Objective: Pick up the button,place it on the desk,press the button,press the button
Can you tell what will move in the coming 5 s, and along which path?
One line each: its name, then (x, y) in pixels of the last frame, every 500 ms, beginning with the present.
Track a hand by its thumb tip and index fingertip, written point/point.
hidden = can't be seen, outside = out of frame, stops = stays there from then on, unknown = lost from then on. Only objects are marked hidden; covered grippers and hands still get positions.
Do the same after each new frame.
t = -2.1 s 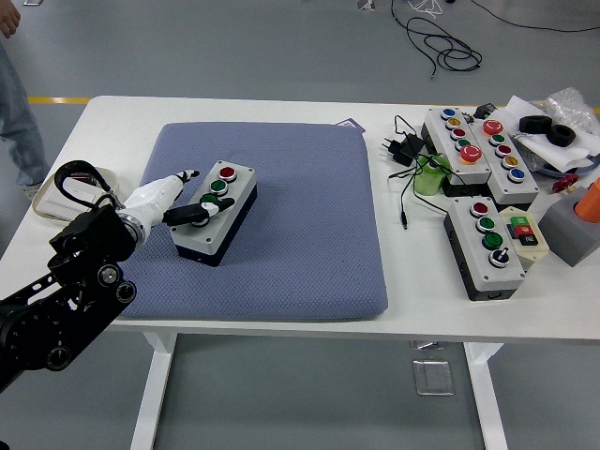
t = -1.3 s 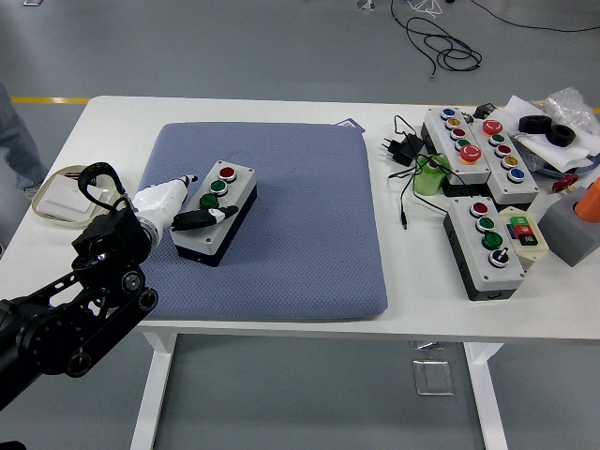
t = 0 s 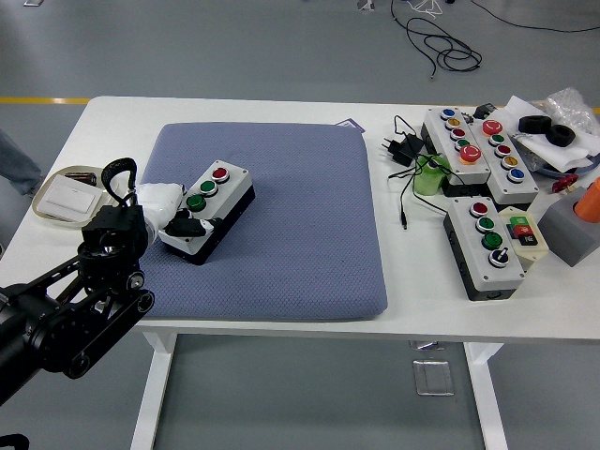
grey push-button box: (206, 212) (206, 209) (247, 221) (254, 239) (253, 245) (253, 245) (253, 245) (252, 239) (256, 240) (267, 236) (277, 227)
white five-fingered robot hand: (222, 222)/(188, 190) (217, 220)/(186, 188) (249, 224)/(230, 190) (253, 206)/(234, 194) (246, 188)/(232, 190) (281, 236)/(262, 181) (275, 260)/(254, 209) (261, 258)/(241, 207) (263, 258)/(244, 208) (271, 252)/(259, 202) (278, 243)/(273, 194)

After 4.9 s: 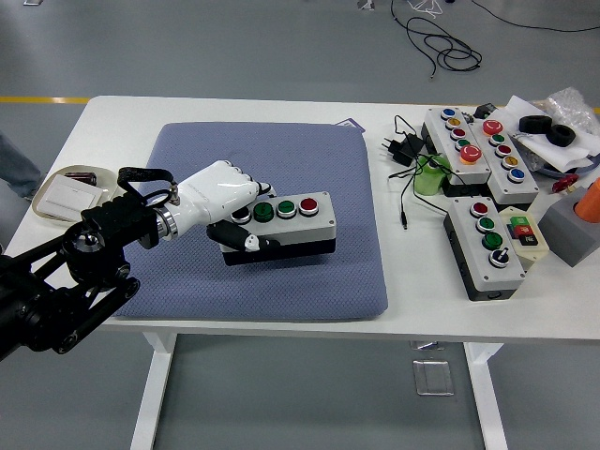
white five-fingered robot hand: (278, 244)/(274, 194) (274, 242)/(270, 191) (273, 252)/(272, 202) (270, 255)/(278, 204) (260, 254)/(283, 192) (249, 221)/(277, 154) (233, 167)/(232, 115) (218, 172)/(217, 166) (253, 195)/(252, 186) (263, 226)/(274, 202) (270, 232)/(285, 214)

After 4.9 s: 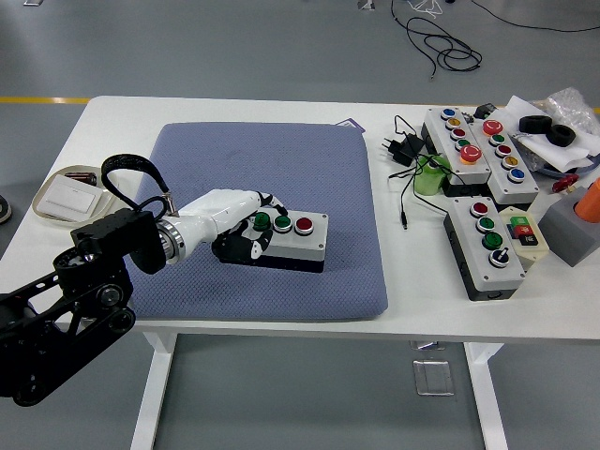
white five-fingered robot hand: (270, 232)/(285, 214) (268, 233)/(285, 217) (268, 241)/(282, 221) (264, 244)/(281, 223) (274, 219)/(292, 200) (280, 233)/(298, 215) (286, 242)/(303, 225) (286, 246)/(304, 228) (283, 248)/(302, 229) (285, 254)/(305, 234) (282, 231)/(305, 208)

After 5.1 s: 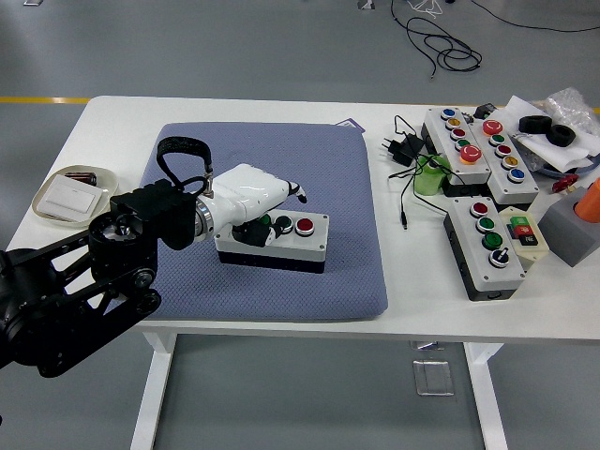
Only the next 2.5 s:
white five-fingered robot hand: (281, 225)/(305, 201) (243, 123)/(250, 95) (155, 57)/(172, 49) (101, 46)/(132, 49) (94, 49)/(125, 53) (91, 53)/(121, 57)

